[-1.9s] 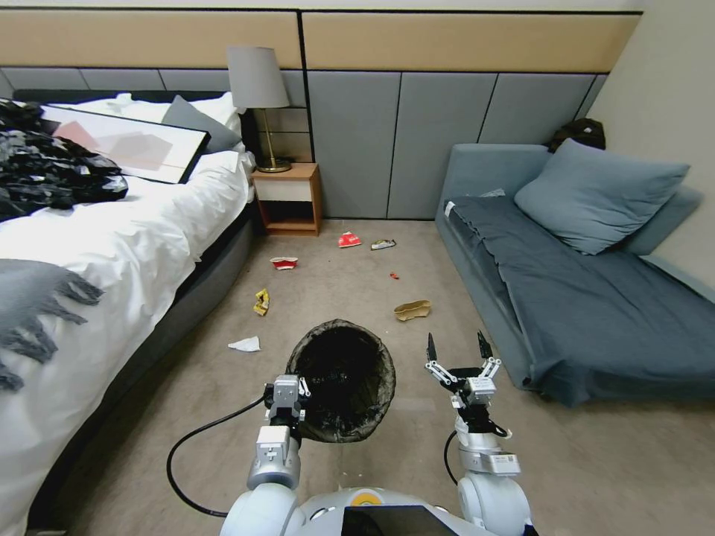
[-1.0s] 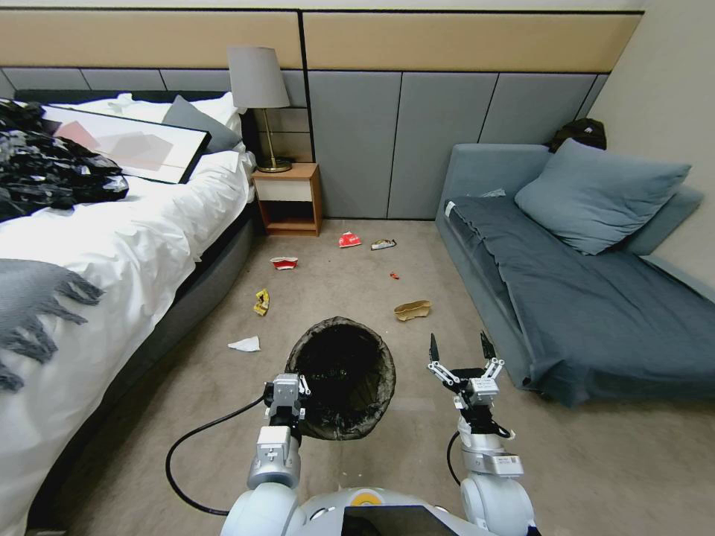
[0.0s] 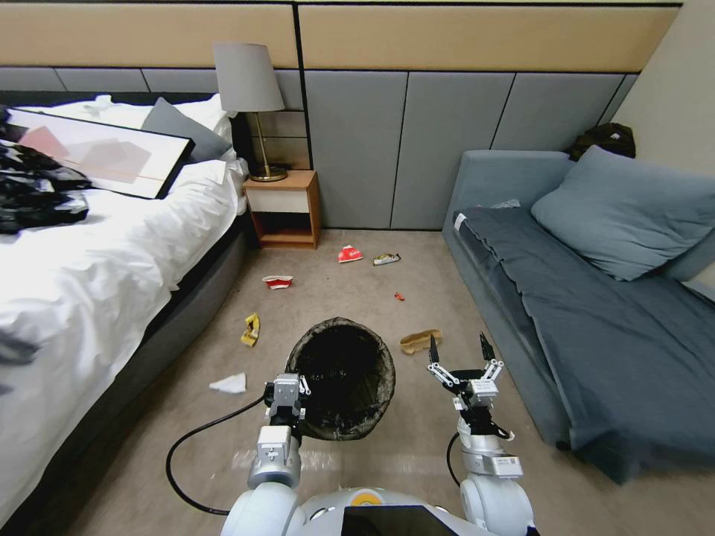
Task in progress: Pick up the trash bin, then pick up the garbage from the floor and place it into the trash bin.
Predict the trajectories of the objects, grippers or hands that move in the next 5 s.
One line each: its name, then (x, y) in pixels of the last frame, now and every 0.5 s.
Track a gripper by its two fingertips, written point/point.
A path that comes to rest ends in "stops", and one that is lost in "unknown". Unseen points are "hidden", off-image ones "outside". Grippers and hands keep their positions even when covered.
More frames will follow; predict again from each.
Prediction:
brown paper bag: (420, 341) (429, 369) (430, 373) (430, 373) (430, 373) (430, 373) (429, 374) (428, 376) stops
small red candy wrapper: (399, 296) (403, 315) stops
white and yellow snack wrapper: (387, 259) (389, 272) stops
robot's right gripper: (478, 334)/(430, 338) (475, 333)/(428, 338) (473, 329)/(425, 337) (458, 322)/(419, 343) (435, 346)/(425, 378) (436, 349)/(432, 377) (425, 352)/(420, 377) (420, 354)/(414, 379) (417, 359)/(411, 384) (413, 375)/(406, 391) (418, 388)/(416, 391)

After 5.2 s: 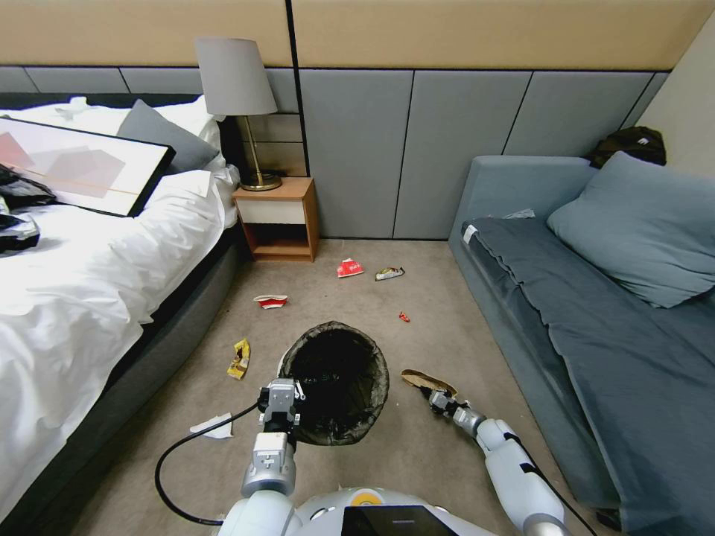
brown paper bag: (430, 382) (430, 377) (430, 377) (431, 377) (431, 376) (431, 377) (431, 378) (427, 380) (427, 380) (418, 345) (408, 302)
robot's right gripper: (421, 389)/(421, 389) (420, 387)/(420, 387) (418, 356)/(418, 356) (422, 362)/(419, 365) (428, 361)/(415, 375) (437, 364)/(418, 381) (436, 373)/(419, 386) (431, 377)/(424, 382) (428, 379)/(428, 380) (430, 355)/(430, 355) (434, 284)/(434, 284)

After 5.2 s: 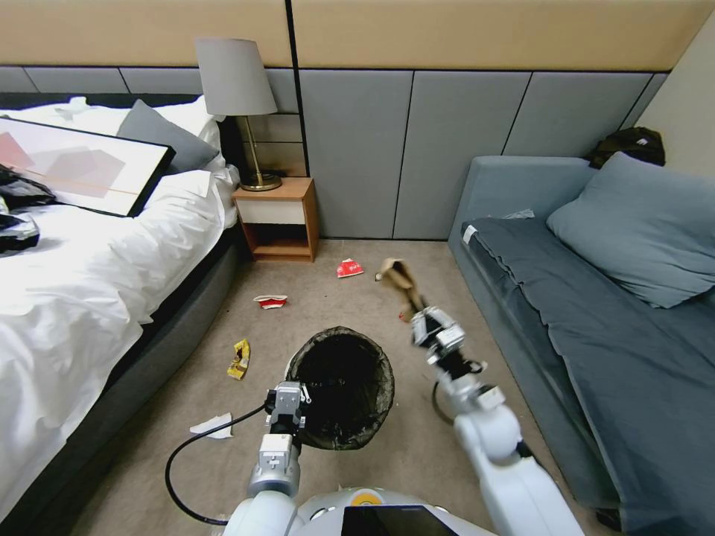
brown paper bag: (403, 285) (357, 339) (330, 381) (334, 381) (338, 387) (338, 393) (335, 391) stops
small red candy wrapper: (403, 317) hidden (403, 317) (403, 317) (403, 317) (403, 317) (403, 317) (404, 318) (408, 336) (414, 360) (421, 387)
white and yellow snack wrapper: (389, 274) (389, 274) (389, 274) (389, 274) (389, 274) (389, 274) (389, 274) (389, 274) (392, 286) (395, 302) (399, 320)
robot's right gripper: (395, 296)/(395, 296) (341, 365)/(341, 365) (335, 382)/(335, 382) (343, 372)/(333, 382) (357, 359)/(328, 385) (415, 324)/(371, 344) (476, 340)/(427, 345) (476, 348)/(430, 351) (476, 345)/(430, 347) (475, 346)/(429, 348) (470, 346)/(426, 350)

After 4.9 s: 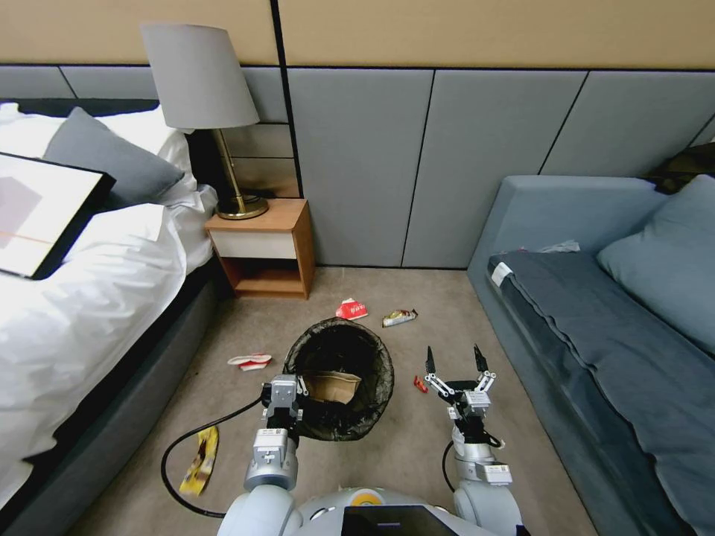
robot's right gripper: (471, 347)/(427, 349) (466, 343)/(421, 348) (451, 350)/(415, 355) (445, 381)/(416, 387) (443, 405)/(417, 413) (436, 399)/(411, 409) (436, 397)/(412, 407) (433, 393)/(411, 402) (427, 395)/(419, 399) (426, 404)/(426, 404) (419, 365)/(419, 365)

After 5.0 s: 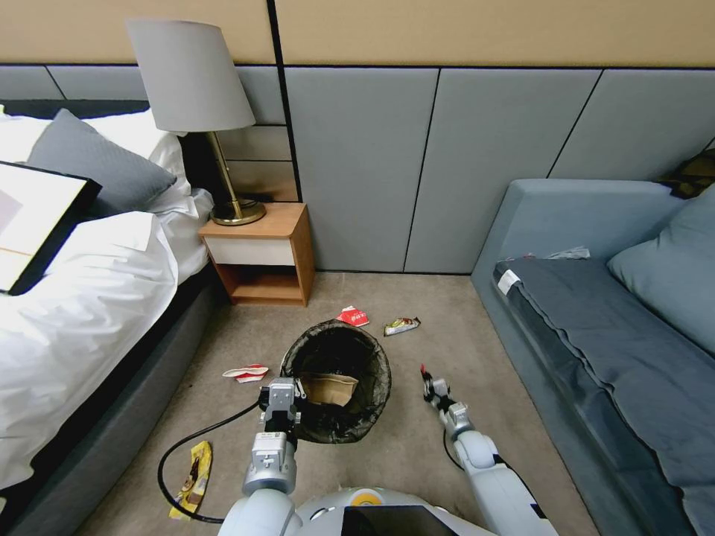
small red candy wrapper: (423, 372) (382, 333) (353, 367) (347, 380) (347, 376) (350, 379) hidden hidden hidden hidden hidden
white and yellow snack wrapper: (401, 326) (401, 326) (401, 326) (401, 326) (401, 326) (401, 326) (401, 326) (401, 326) (401, 326) (403, 338) (409, 367)
robot's right gripper: (419, 365)/(419, 365) (378, 319)/(378, 319) (344, 378)/(344, 378) (345, 380)/(345, 380) (352, 367)/(338, 383) (361, 361)/(332, 391) (410, 317)/(367, 339) (470, 336)/(423, 344) stops

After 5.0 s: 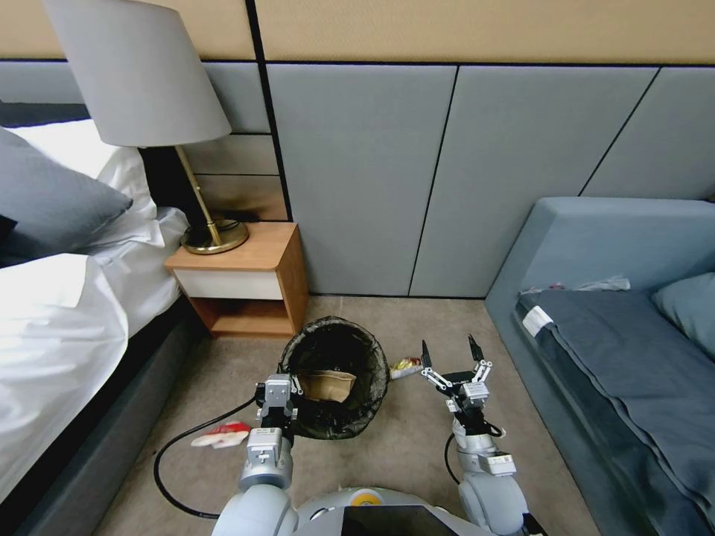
white and yellow snack wrapper: (409, 367) (411, 375) (411, 375) (411, 375) (411, 375) (411, 375) (410, 374) (410, 371) (412, 367) (408, 339) (402, 296)
robot's right gripper: (467, 336)/(422, 343) (460, 332)/(416, 342) (433, 329)/(401, 350) (423, 352)/(410, 379) (418, 361)/(411, 387) (412, 364)/(406, 389) (410, 364)/(404, 386) (408, 370)/(405, 377) (409, 372)/(409, 372) (412, 334)/(412, 334) (387, 304)/(387, 304)

